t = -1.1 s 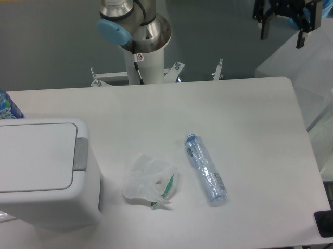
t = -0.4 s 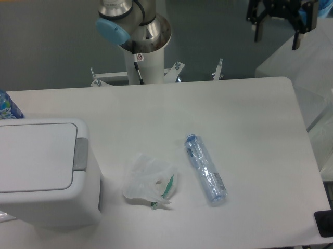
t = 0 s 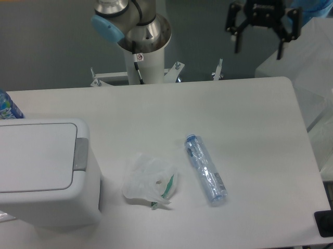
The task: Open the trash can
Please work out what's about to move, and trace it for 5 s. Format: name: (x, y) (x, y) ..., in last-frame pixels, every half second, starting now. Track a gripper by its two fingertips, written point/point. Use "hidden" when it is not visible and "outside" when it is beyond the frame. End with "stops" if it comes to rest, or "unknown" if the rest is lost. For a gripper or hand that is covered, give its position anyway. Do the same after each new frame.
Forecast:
gripper: (280, 58)/(241, 52) (240, 79)/(198, 75) (186, 107)/(145, 98) (160, 139)/(117, 135) (146, 148)/(105, 144) (133, 152)/(92, 148) (125, 157)/(84, 152) (124, 160)/(84, 156) (124, 162)/(84, 157) (125, 162)/(85, 158) (145, 158)/(99, 154)

